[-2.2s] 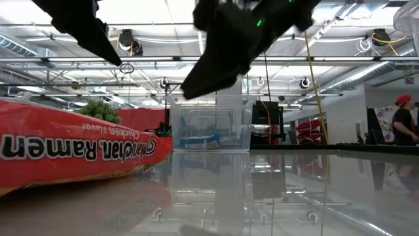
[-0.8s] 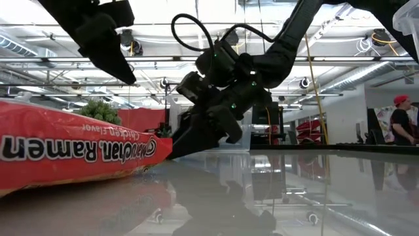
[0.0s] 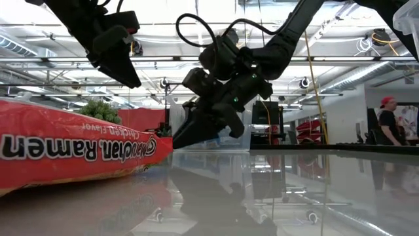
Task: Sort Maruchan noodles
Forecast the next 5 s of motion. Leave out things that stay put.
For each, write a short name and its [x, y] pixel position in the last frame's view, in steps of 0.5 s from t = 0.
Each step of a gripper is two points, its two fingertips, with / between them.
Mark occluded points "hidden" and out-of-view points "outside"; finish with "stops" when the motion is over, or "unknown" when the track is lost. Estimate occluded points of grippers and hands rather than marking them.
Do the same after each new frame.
blue Maruchan ramen packet: hidden hidden hidden hidden [139, 153] [139, 153] [139, 153] [143, 153] [141, 149] [138, 144] [143, 134]
robot's left gripper: [134, 87]/[139, 86] [134, 87]/[140, 86] [134, 87]/[140, 86] [133, 88]/[140, 85] [133, 87]/[139, 84] [134, 88]/[140, 86] [134, 88]/[139, 87] [135, 88]/[140, 86] [136, 87]/[142, 84] [136, 87]/[142, 84] [142, 82]/[149, 77]
robot's right gripper: [175, 143]/[174, 142] [167, 152]/[162, 147] [159, 139]/[158, 139] [158, 98]/[158, 98] [165, 105]/[164, 105] [163, 111]/[164, 113] [164, 113]/[169, 119] [162, 153]/[167, 152] [170, 152]/[174, 150] [173, 153]/[174, 153] [175, 107]/[175, 107]

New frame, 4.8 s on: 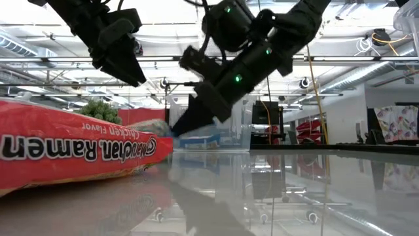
blue Maruchan ramen packet: [136, 141] [153, 124] [156, 117] [167, 114] [167, 113] [165, 112] [162, 112] [161, 110] [160, 109] [159, 105] [160, 99]
robot's left gripper: [138, 86]/[144, 82] [146, 81]/[152, 77] [154, 91]/[158, 89] [152, 92]/[150, 87] [151, 95]/[148, 91] [159, 103]/[154, 94] [166, 88]/[156, 80] [160, 97]/[149, 84] [158, 101]/[142, 89] [160, 104]/[147, 97] [159, 104]/[152, 100]
robot's right gripper: [174, 133]/[174, 133] [175, 81]/[175, 81] [172, 74]/[172, 74] [172, 74]/[172, 74] [171, 72]/[171, 72] [169, 70]/[169, 70] [164, 63]/[164, 63] [165, 64]/[165, 64] [164, 62]/[164, 62] [166, 64]/[166, 64] [171, 57]/[171, 56]

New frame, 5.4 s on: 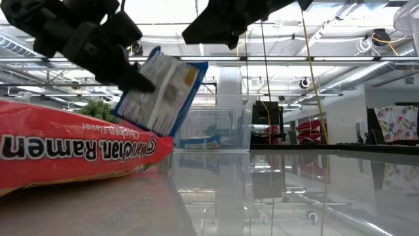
blue Maruchan ramen packet: [160, 93] [157, 85] [154, 78] [153, 75] [154, 79] [165, 90] [192, 64] [206, 41] [205, 51] [202, 73] [204, 92]
robot's left gripper: [158, 94]/[153, 91] [151, 75]/[146, 72] [152, 73]/[147, 70] [152, 73]/[148, 71] [153, 73]/[148, 68] [160, 67]/[154, 54] [155, 80]/[152, 72] stops
robot's right gripper: [185, 36]/[187, 41] [178, 41]/[184, 54] [165, 60]/[170, 72] [165, 63]/[167, 67] [166, 66]/[168, 68] [176, 79]/[178, 81] [201, 56]/[201, 58] [214, 36]/[215, 35] [219, 36]/[221, 34] [206, 71]/[208, 67] [208, 91]/[209, 85]

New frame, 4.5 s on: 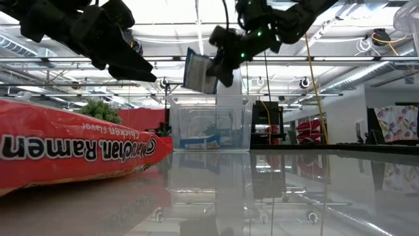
blue Maruchan ramen packet: [202, 73] [204, 92] [205, 94] [206, 95] [212, 111] [228, 122] [231, 123] stops
robot's left gripper: [156, 80]/[151, 70] [155, 81]/[151, 71] [155, 81]/[151, 72] [155, 81]/[151, 72] [155, 81]/[151, 71] [155, 82]/[151, 72] [151, 86]/[146, 75] [147, 72]/[136, 50] [144, 50]/[130, 19] [147, 44]/[134, 12] [140, 59]/[127, 31]
robot's right gripper: [206, 71]/[208, 67] [208, 91]/[209, 85] [210, 93]/[211, 87] [209, 93]/[210, 87] [208, 90]/[210, 82] [204, 72]/[208, 66] [197, 51]/[200, 51] [213, 9]/[210, 23] [226, 15]/[222, 34] [175, 86]/[175, 97] [153, 155]/[151, 158]

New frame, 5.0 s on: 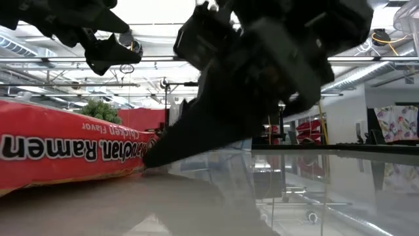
red Maruchan ramen packet: [68, 144] [63, 147] [61, 147] [61, 147] [56, 147] [65, 142] [115, 116] [157, 99] [159, 99] stops
robot's left gripper: [140, 59]/[127, 31] [138, 62]/[126, 33] [132, 72]/[121, 43] [130, 71]/[119, 41] [130, 70]/[119, 40] [125, 69]/[111, 37] [124, 68]/[110, 35] [136, 66]/[132, 43] [142, 72]/[143, 54] [149, 90]/[151, 76] [149, 100]/[151, 89]
robot's right gripper: [153, 155]/[151, 158] [150, 159]/[150, 159] [152, 145]/[152, 145] [159, 135]/[156, 137] [143, 155]/[141, 156] [139, 129]/[139, 129] [166, 66]/[166, 66] [180, 53]/[180, 53] [180, 52]/[180, 52] [178, 48]/[178, 48] [177, 48]/[177, 48]

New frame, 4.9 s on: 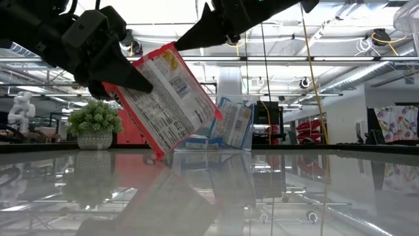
red Maruchan ramen packet: [162, 98] [164, 97] [165, 97] [164, 97] [154, 56] [143, 3] hidden hidden hidden hidden hidden
robot's left gripper: [149, 100]/[151, 89] [147, 97]/[148, 90] [147, 96]/[147, 92] [147, 95]/[147, 93] [141, 75]/[140, 71] outside outside outside outside outside outside
robot's right gripper: [178, 48]/[178, 48] [177, 47]/[177, 47] [177, 48]/[177, 48] [177, 46]/[177, 46] [200, 7]/[202, 11] [223, 7]/[223, 12] outside/[240, 4] outside outside outside outside

